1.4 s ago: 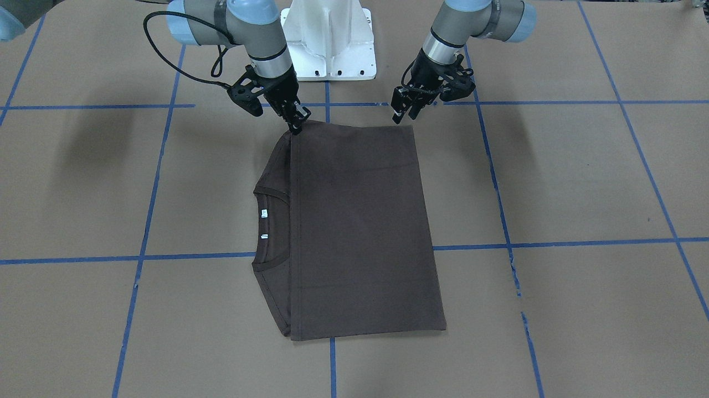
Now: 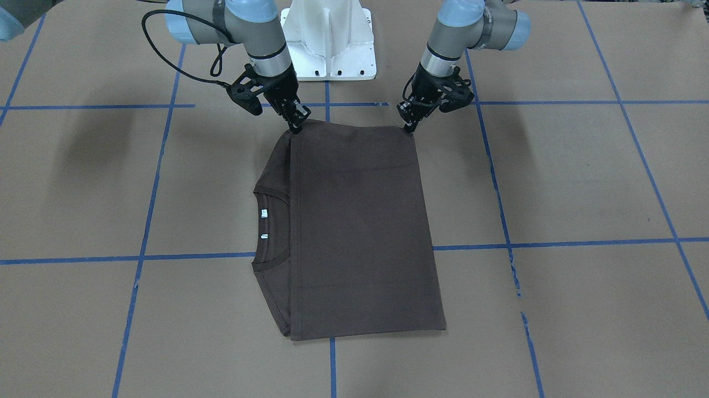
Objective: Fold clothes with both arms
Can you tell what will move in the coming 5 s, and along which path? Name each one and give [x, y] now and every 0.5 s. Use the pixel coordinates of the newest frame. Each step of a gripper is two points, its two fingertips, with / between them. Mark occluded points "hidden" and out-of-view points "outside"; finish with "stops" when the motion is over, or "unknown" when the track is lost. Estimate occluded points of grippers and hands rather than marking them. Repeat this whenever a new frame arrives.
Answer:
dark brown T-shirt: [349, 231] [342, 212] [336, 193] [332, 185] [333, 205] [334, 220] [333, 225] [333, 229] stops
robot's left gripper: [408, 135]/[403, 136] [404, 130]/[403, 130] [390, 88]/[390, 88] [383, 89]/[382, 89] [393, 139]/[393, 139] [409, 207]/[409, 207] [418, 251]/[417, 251] [460, 289]/[432, 298] [523, 264]/[482, 262] outside/[694, 249] outside
robot's right gripper: [297, 133]/[296, 132] [297, 131]/[296, 131] [286, 95]/[285, 94] [277, 110]/[276, 109] [285, 163]/[284, 162] [293, 217]/[292, 216] [292, 257]/[290, 256] [277, 308]/[250, 288] [220, 315]/[183, 294] [6, 299]/outside outside

